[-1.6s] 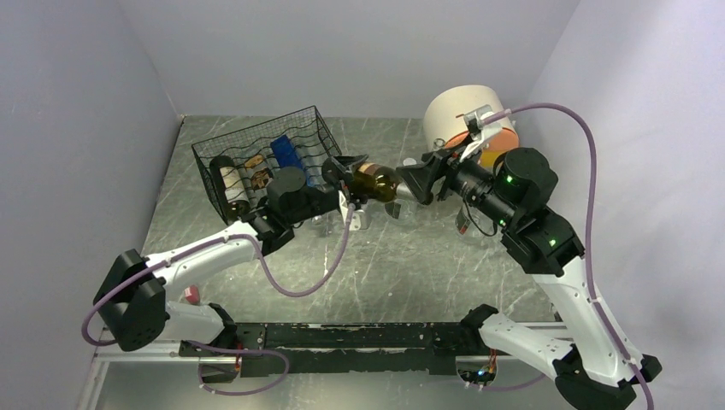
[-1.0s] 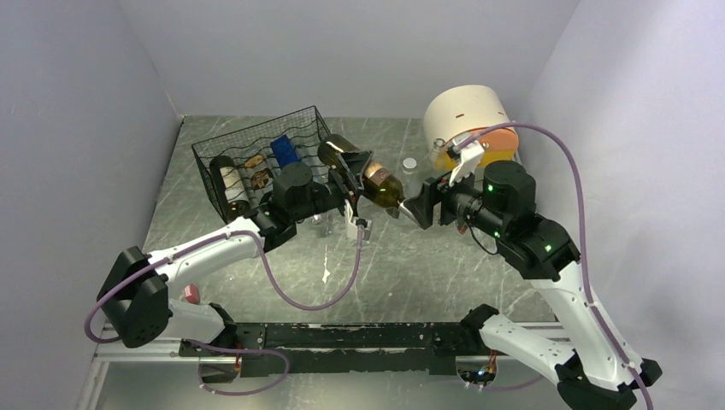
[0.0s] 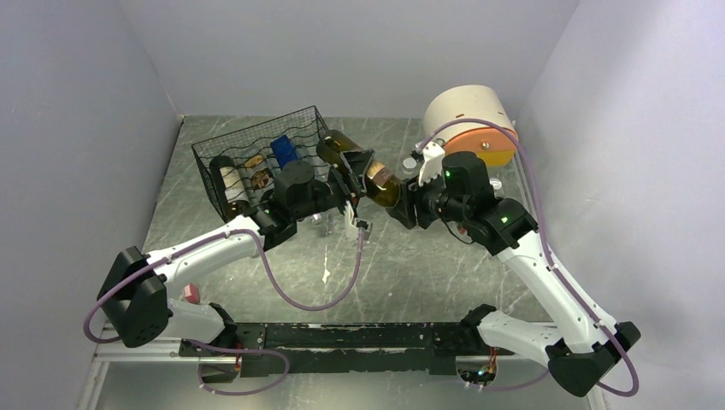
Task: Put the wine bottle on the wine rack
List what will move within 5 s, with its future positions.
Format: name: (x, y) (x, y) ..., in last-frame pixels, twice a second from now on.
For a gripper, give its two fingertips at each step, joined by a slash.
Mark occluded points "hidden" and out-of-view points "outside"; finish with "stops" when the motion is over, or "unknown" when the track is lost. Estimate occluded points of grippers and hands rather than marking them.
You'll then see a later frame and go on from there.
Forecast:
dark wine bottle with brown label: (364, 172) (368, 163) (376, 151) (358, 151) (340, 151) (323, 150) (315, 140) (310, 134) (312, 139) stops
robot's left gripper: (374, 155)/(368, 174) (373, 154)/(366, 174) (378, 147)/(375, 172) (339, 128)/(364, 163) (295, 142)/(333, 163) (275, 143)/(315, 162) (274, 143)/(313, 161) (273, 144)/(313, 162) (274, 146)/(314, 164) (274, 147)/(312, 167) (281, 149)/(318, 171)
robot's right gripper: (391, 211)/(405, 203) (389, 212)/(397, 208) (396, 198)/(405, 195) (394, 189)/(403, 186) (369, 186)/(377, 184) (337, 189)/(346, 187) (324, 173)/(332, 172) (319, 173)/(328, 172) (312, 170)/(335, 166) (333, 145)/(359, 141) (421, 145)/(453, 149)

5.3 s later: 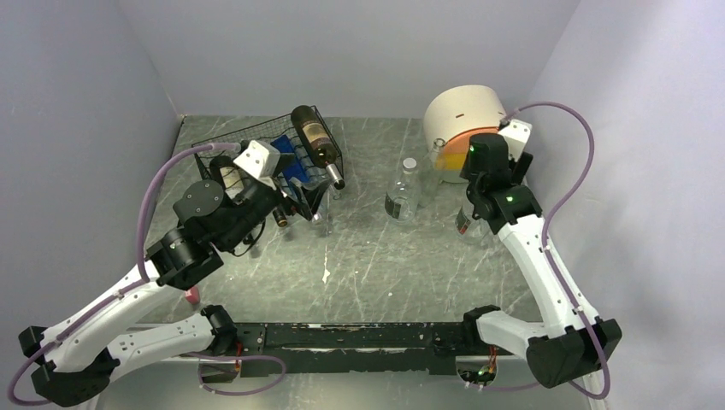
clear bottle with dark label: (476, 214) (476, 214) (466, 215) (426, 226) (384, 235) (348, 245) (330, 251) (327, 256) (324, 257) stops
robot's left gripper: (295, 155)/(330, 178) (301, 157)/(335, 179) (301, 159)/(335, 181) (305, 159)/(340, 176) (294, 164)/(330, 173) (303, 194)/(333, 198) (300, 219)/(330, 218) (287, 231)/(319, 230) (290, 234)/(320, 232) stops
robot's right gripper: (478, 164)/(507, 175) (482, 184)/(504, 194) (482, 190)/(493, 194) (443, 205)/(454, 206) (389, 211)/(399, 209) (371, 230)/(379, 226) (363, 256)/(370, 252) (363, 287)/(370, 281) (364, 292)/(371, 285) (358, 288)/(368, 278) (343, 283)/(351, 274)

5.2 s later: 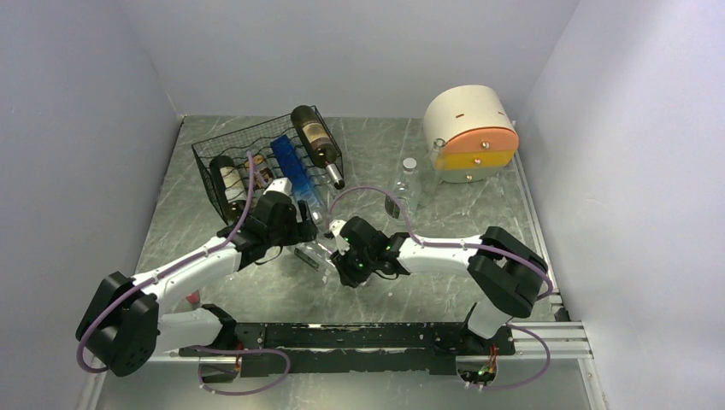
clear bottle with dark label: (317, 256) (317, 257) (323, 253) (316, 216) (287, 162) (274, 143) stops
robot's left gripper: (291, 234)/(317, 231) (288, 233)/(314, 229) (275, 215)/(304, 210) (226, 154)/(265, 150) (202, 155)/(244, 154) (202, 161)/(244, 161) (203, 162)/(245, 162) (209, 162)/(251, 163) (212, 163)/(253, 164) (220, 165)/(260, 167) (236, 165)/(274, 168)
robot's right gripper: (342, 282)/(349, 274) (345, 283)/(352, 275) (356, 287)/(362, 279) (344, 263)/(352, 256) (292, 196)/(303, 192) (280, 184)/(290, 181) (291, 181)/(301, 177) (281, 165)/(298, 160) (279, 156)/(301, 150) (336, 127)/(362, 123) (425, 132)/(454, 137)

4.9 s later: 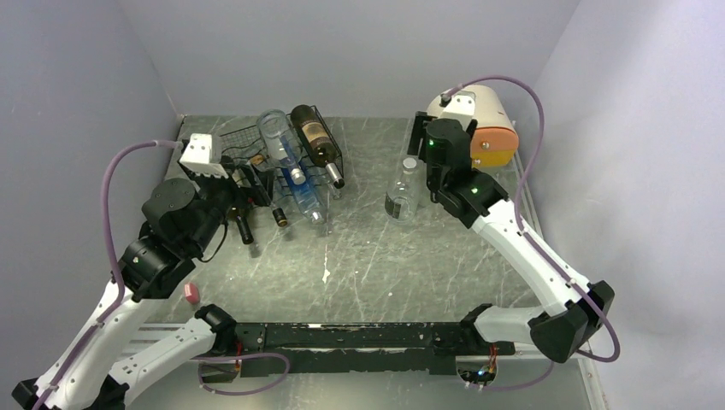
tall unlabelled clear glass bottle: (432, 177) (432, 177) (431, 177) (431, 186) (436, 206) (404, 227) (372, 229) (363, 226) (360, 224) (366, 202) (374, 172)
robot's left gripper: (235, 164)/(274, 168) (242, 165)/(280, 170) (247, 166)/(284, 171) (250, 165)/(287, 171) (272, 166)/(306, 177) (321, 201)/(342, 221) (352, 225)/(362, 250) (363, 240)/(367, 258) (365, 239)/(368, 257) (362, 187)/(368, 212) (359, 149)/(364, 173)
robot's right gripper: (421, 131)/(450, 135) (433, 146)/(452, 149) (430, 142)/(446, 143) (435, 145)/(445, 145) (452, 166)/(463, 167) (410, 195)/(419, 192) (387, 193)/(392, 189) (381, 195)/(386, 190) (382, 196)/(386, 190) (394, 185)/(409, 168) (410, 171)/(429, 151)

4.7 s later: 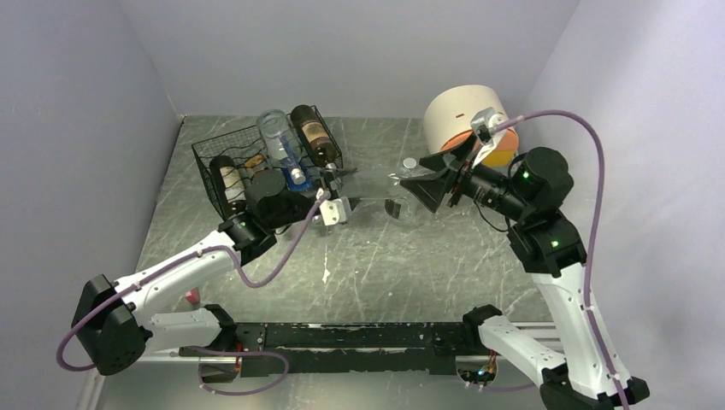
tall unlabelled clear glass bottle: (372, 185) (375, 163) (379, 173) (381, 167) (383, 160) (385, 154) (339, 157) (283, 161) (251, 162) stops
robot's left gripper: (358, 171)/(364, 196) (366, 142)/(369, 164) (373, 152)/(371, 170) (375, 153)/(372, 172) (374, 150)/(371, 177) (360, 145)/(368, 183) (303, 128)/(339, 151) (201, 131)/(249, 133) (179, 143)/(228, 143) (186, 144)/(235, 145) (204, 144)/(251, 148)
robot's right gripper: (402, 179)/(419, 159) (409, 167)/(429, 148) (403, 183)/(420, 166) (393, 197)/(409, 182) (393, 194)/(406, 182) (396, 184)/(413, 175) (376, 182)/(392, 175) (297, 196)/(315, 189) (254, 179)/(274, 174) (247, 181)/(267, 176) (244, 178)/(264, 175)

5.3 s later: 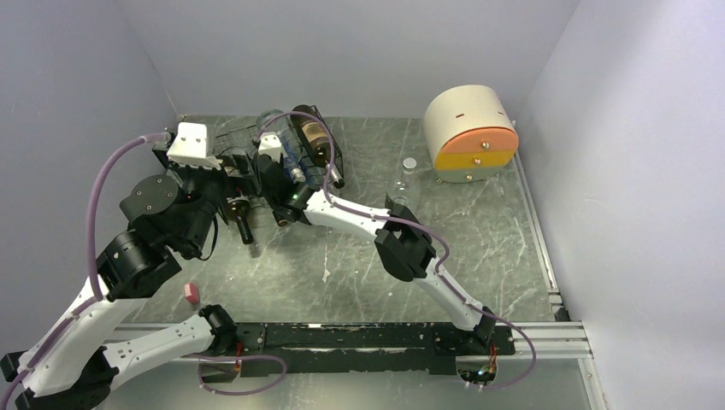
clear bottle with dark label and silver cap: (402, 195) (402, 195) (402, 195) (402, 195) (402, 195) (403, 196) (405, 198) (406, 201) (400, 211) (392, 215) (388, 216)
robot's left gripper: (209, 145)/(257, 150) (207, 147)/(255, 152) (208, 147)/(255, 153) (217, 146)/(262, 156) (243, 145)/(286, 159) (253, 147)/(295, 161) (258, 148)/(299, 163) (274, 151)/(313, 166) (295, 157)/(331, 173) (330, 183)/(360, 199) (333, 184)/(363, 199)
robot's right gripper: (244, 178)/(264, 175) (240, 178)/(268, 172) (245, 159)/(276, 152) (331, 140)/(365, 136) (395, 153)/(427, 154) (400, 166)/(414, 164) (402, 169)/(413, 168) (415, 181)/(426, 182) (413, 218)/(424, 219) (403, 245)/(413, 244) (396, 263)/(407, 262)

